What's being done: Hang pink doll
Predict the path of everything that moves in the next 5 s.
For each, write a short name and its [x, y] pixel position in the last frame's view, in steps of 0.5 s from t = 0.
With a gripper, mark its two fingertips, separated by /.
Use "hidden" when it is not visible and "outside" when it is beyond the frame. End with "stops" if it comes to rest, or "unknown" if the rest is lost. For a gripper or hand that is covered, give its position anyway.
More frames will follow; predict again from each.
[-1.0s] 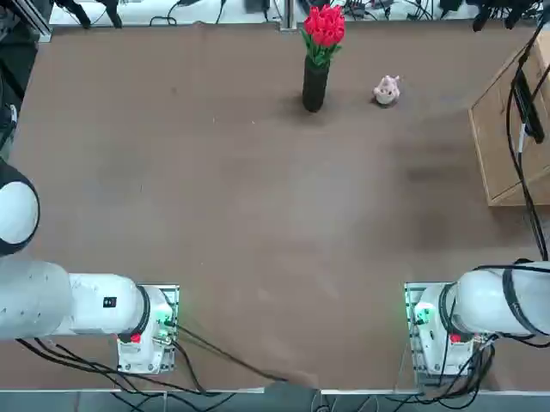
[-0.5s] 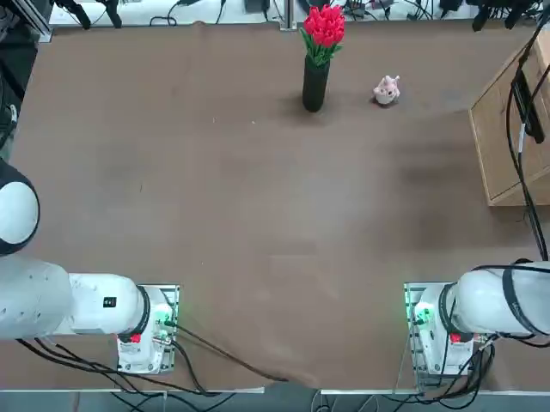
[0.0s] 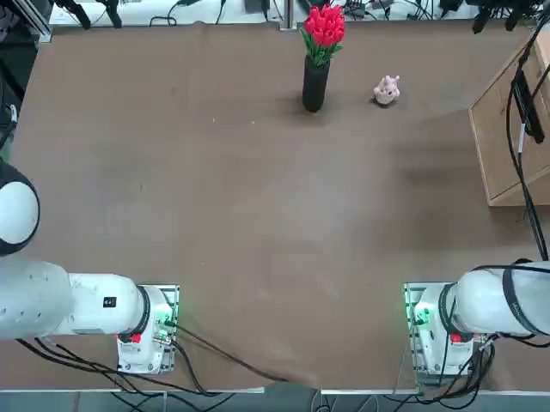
pink plush doll: [387, 90] [387, 90] [387, 90] [387, 90] [387, 90] [387, 90] [387, 90] [387, 90] [387, 90] [392, 86] [402, 79]
right gripper: [476, 32]/[509, 29] [472, 64]/[504, 63] [446, 63]/[474, 72] [415, 62]/[434, 79] [390, 60]/[401, 82] [382, 70]/[388, 91] [381, 75]/[385, 95] [381, 78]/[383, 98] [381, 82]/[381, 99] [385, 79]/[385, 94] [393, 71]/[394, 85]

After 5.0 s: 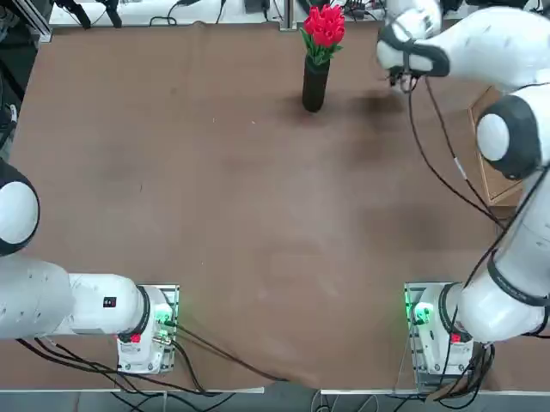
pink plush doll: [402, 79] [464, 50] [477, 56] [491, 63] [496, 68] [494, 71] stops
right gripper: [393, 71]/[394, 85] [451, 45]/[450, 55] [465, 50]/[465, 60] [479, 55]/[481, 66] [484, 60]/[486, 71] [482, 64]/[485, 75] [483, 64]/[486, 75] [482, 62]/[488, 80] [480, 49]/[495, 74] [475, 36]/[496, 53] [468, 23]/[496, 27]

